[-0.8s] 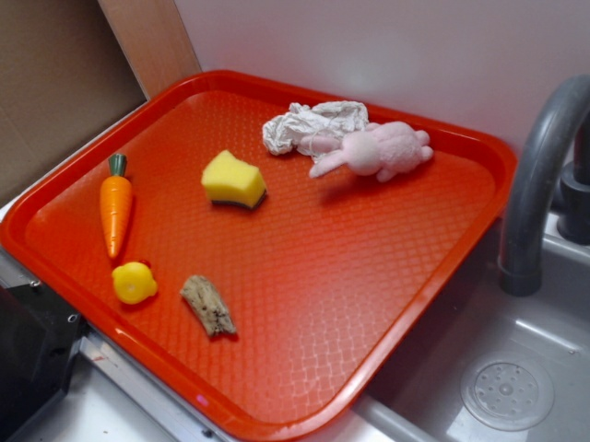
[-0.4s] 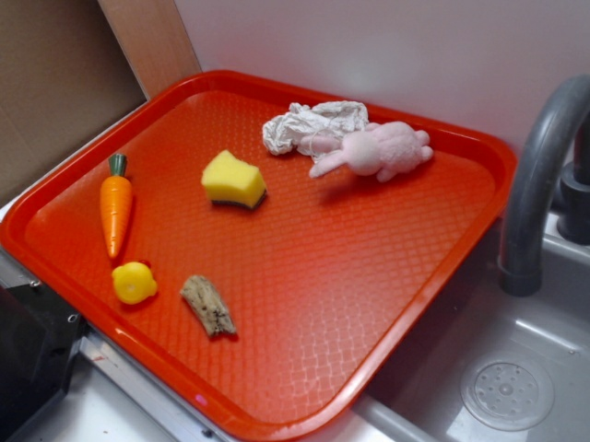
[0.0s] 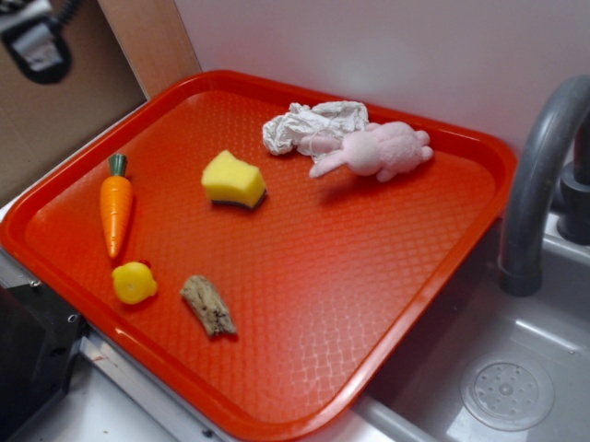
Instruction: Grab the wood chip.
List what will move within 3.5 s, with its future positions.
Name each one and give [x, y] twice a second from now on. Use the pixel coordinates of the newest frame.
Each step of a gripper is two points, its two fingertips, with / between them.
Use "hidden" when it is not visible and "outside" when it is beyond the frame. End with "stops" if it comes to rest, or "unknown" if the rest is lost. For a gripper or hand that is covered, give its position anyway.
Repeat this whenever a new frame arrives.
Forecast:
wood chip: [208, 306] [208, 306] [208, 306] [208, 306] [238, 301] [243, 288] [201, 289] [202, 134]
robot's right gripper: [56, 21]/[74, 62] [175, 110]/[138, 173] [197, 226]/[121, 279] [244, 252]/[175, 297] [272, 275]/[211, 321] [257, 286]/[223, 314] [219, 254]/[199, 286] [175, 92]/[178, 112]

